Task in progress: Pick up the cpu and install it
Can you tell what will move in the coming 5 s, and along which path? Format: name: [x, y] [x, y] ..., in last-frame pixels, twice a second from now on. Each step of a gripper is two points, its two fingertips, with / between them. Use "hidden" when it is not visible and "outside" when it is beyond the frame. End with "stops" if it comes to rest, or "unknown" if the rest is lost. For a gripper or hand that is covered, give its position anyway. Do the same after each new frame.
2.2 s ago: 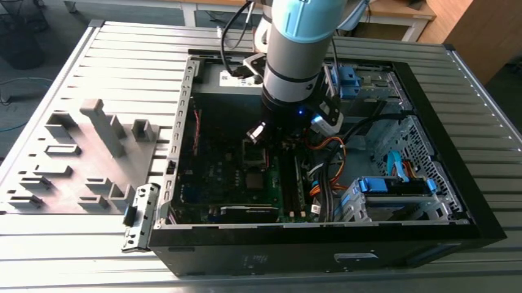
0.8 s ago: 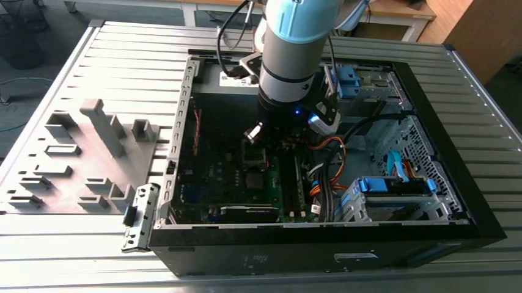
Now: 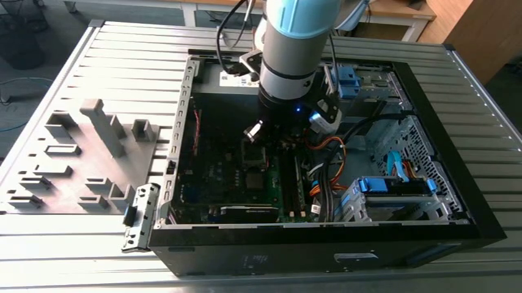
gripper: [272, 147]/[272, 147] [272, 146]/[272, 146] [272, 146]/[272, 147] [273, 148]/[272, 148] [273, 149]/[273, 149] [273, 150]/[273, 150] [274, 152]/[274, 152] [275, 153]/[275, 153] [275, 155]/[275, 155] stops

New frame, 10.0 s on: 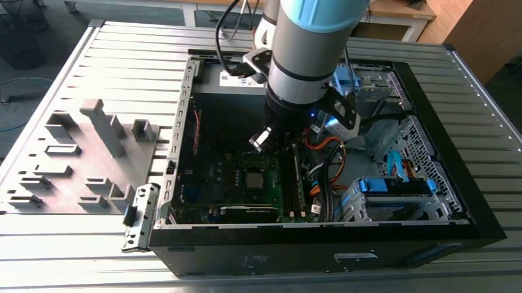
metal CPU socket retention plate: [254, 160] [254, 161] [254, 165] [254, 179] stops
gripper: [278, 155]/[278, 155] [275, 155]/[275, 155] [275, 156]/[275, 156] [275, 157]/[275, 158] [275, 158]/[275, 158] [275, 158]/[275, 158] [275, 158]/[275, 158] [275, 158]/[274, 158] [271, 158]/[271, 158] [266, 162]/[266, 162] [263, 165]/[263, 165]

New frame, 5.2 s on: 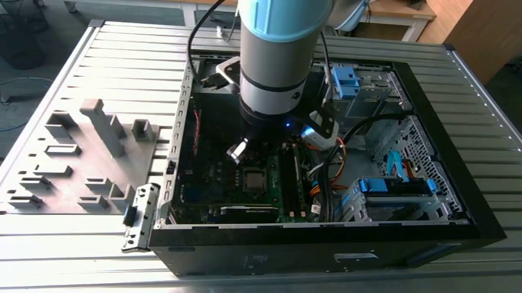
gripper: [262, 165]/[262, 165] [262, 164]/[262, 164] [262, 163]/[262, 163] [262, 163]/[262, 163] [262, 161]/[262, 161] [262, 158]/[262, 158] [262, 155]/[262, 155] [262, 153]/[262, 154] stops

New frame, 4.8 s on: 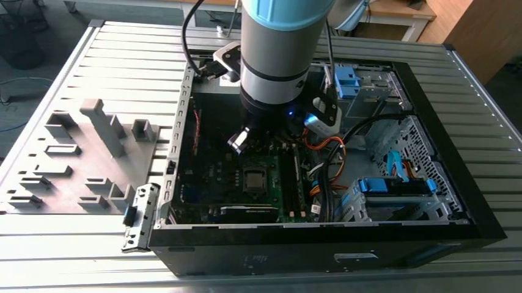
gripper: [262, 151]/[262, 152] [262, 151]/[262, 151] [262, 150]/[262, 151] [262, 150]/[262, 150] [262, 150]/[262, 150] [262, 148]/[262, 148] [263, 145]/[262, 145] [264, 142]/[263, 142] [265, 139]/[265, 139] [267, 136]/[267, 136] [271, 134]/[271, 134]

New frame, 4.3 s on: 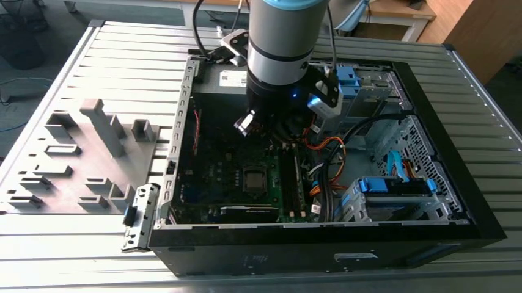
gripper: [266, 137]/[266, 137] [270, 135]/[269, 135] [272, 133]/[271, 133] [271, 134]/[271, 134] [271, 136]/[271, 136] [271, 138]/[271, 138] [271, 142]/[271, 142] [271, 147]/[271, 147] [272, 152]/[272, 152] [272, 158]/[272, 158] [273, 164]/[273, 164]

